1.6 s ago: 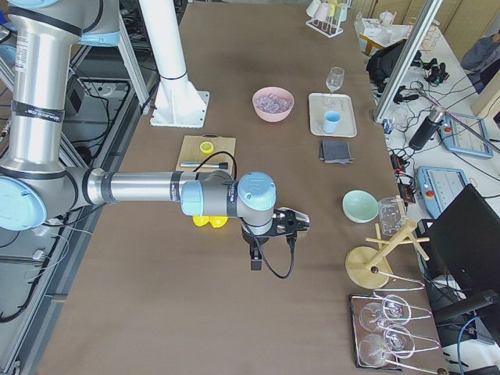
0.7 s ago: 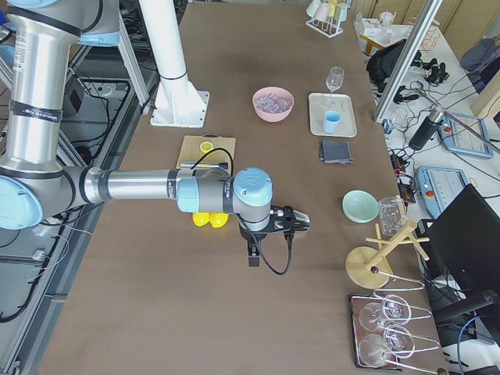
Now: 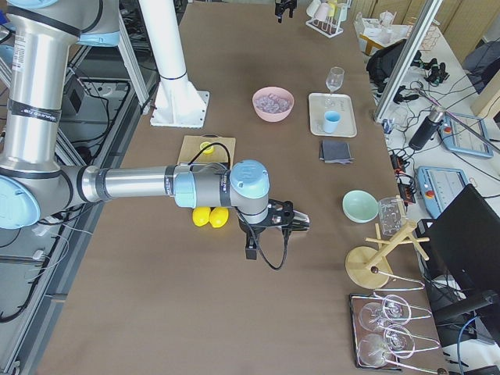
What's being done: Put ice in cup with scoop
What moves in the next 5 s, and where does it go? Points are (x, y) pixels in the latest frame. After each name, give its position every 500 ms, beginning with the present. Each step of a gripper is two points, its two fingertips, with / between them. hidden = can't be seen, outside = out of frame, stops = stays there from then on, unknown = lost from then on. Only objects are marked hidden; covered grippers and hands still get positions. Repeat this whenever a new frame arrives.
robot's left gripper: (291, 19)/(281, 23) (293, 26)/(280, 30) (295, 38)/(280, 40) (293, 54)/(277, 54) (289, 69)/(273, 68) (289, 81)/(273, 79) (289, 89)/(273, 87) (287, 92)/(271, 90) stops
robot's right gripper: (256, 227)/(254, 254) (259, 219)/(256, 245) (264, 210)/(260, 234) (265, 200)/(260, 222) (266, 199)/(260, 220) (265, 202)/(260, 222) (261, 202)/(258, 222) (259, 207)/(257, 226) (259, 209)/(256, 225) (257, 213)/(255, 225) (256, 214)/(255, 222)

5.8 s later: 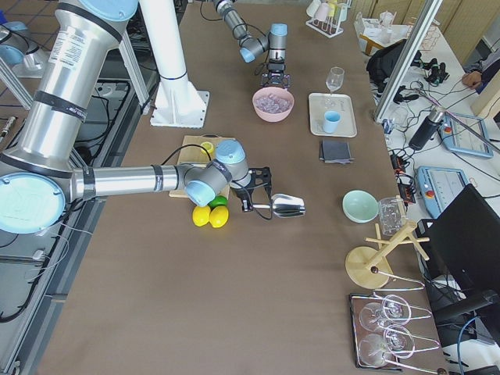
metal scoop: (283, 206) (290, 187) (296, 168) (286, 143) (276, 118) (275, 108) (276, 104) (278, 101) (277, 100) stops
robot's right gripper: (250, 205)/(250, 210) (262, 194)/(264, 198) (269, 180)/(272, 184) (274, 152)/(279, 154) (264, 125)/(268, 126) (263, 111)/(268, 112) (265, 95)/(270, 95) (269, 97)/(274, 98) stops

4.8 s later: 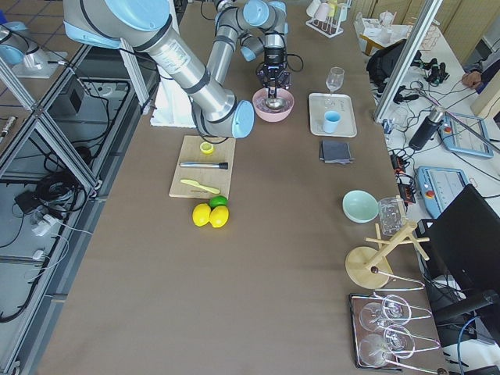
robot's right gripper: (270, 99)/(274, 99) (271, 101)/(275, 101) (271, 100)/(276, 100) (271, 103)/(276, 103) (269, 111)/(274, 110) (269, 112)/(273, 112) (268, 115)/(272, 114) (268, 117)/(272, 117) stops

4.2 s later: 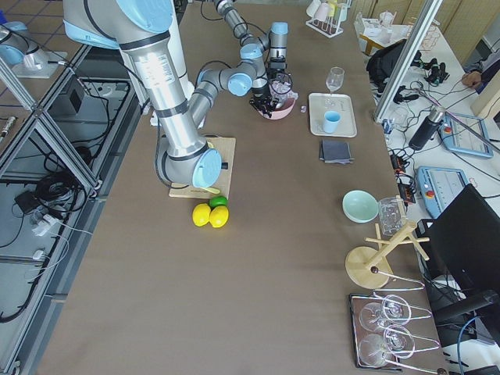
metal scoop: (276, 103) (276, 102) (276, 100) (276, 98) (284, 100) (293, 102) (302, 104) (309, 110) (316, 115) (320, 114) (325, 113)
robot's left gripper: (285, 95)/(268, 94) (285, 95)/(268, 94) (285, 95)/(268, 94) (285, 94)/(269, 94) (285, 94)/(269, 94) (285, 94)/(269, 94) (285, 87)/(268, 87) (280, 78)/(264, 77) (283, 63)/(267, 62) (296, 43)/(281, 45) (299, 23)/(287, 27)
robot's right gripper: (266, 117)/(270, 117) (265, 116)/(269, 117) (263, 119)/(267, 119) (259, 119)/(263, 120) (263, 117)/(266, 119) (270, 115)/(273, 117) (281, 119)/(284, 122) (290, 120)/(293, 122) (294, 121)/(297, 123) (302, 120)/(305, 123) (304, 115)/(306, 118)

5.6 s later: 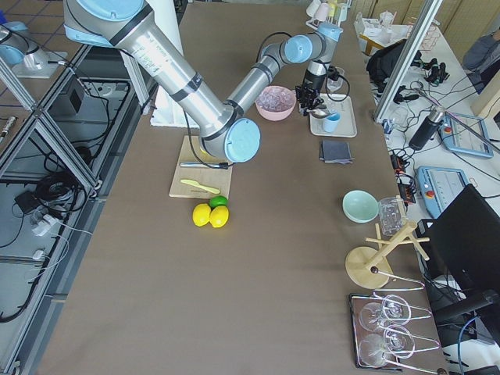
metal scoop: (321, 112) (320, 112) (320, 112) (315, 115) (309, 142) (302, 177) (297, 204) (293, 225) (290, 244) (289, 247) (287, 250)
robot's left gripper: outside/(286, 1) outside outside stops
robot's right gripper: (301, 114)/(304, 116) (301, 112)/(305, 115) (304, 111)/(307, 113) (300, 111)/(303, 114) (285, 134)/(287, 138) (270, 175)/(271, 179) (258, 210)/(258, 215) (255, 232)/(255, 237) (254, 241)/(254, 246) (253, 245)/(252, 250) (253, 238)/(252, 256)

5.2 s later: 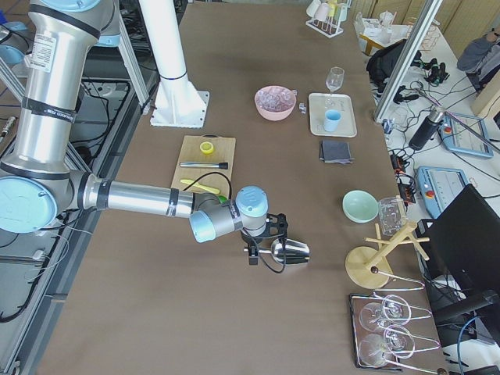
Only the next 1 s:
robot's right gripper: (253, 236)/(253, 260) (252, 240)/(252, 266) (246, 241)/(245, 268)

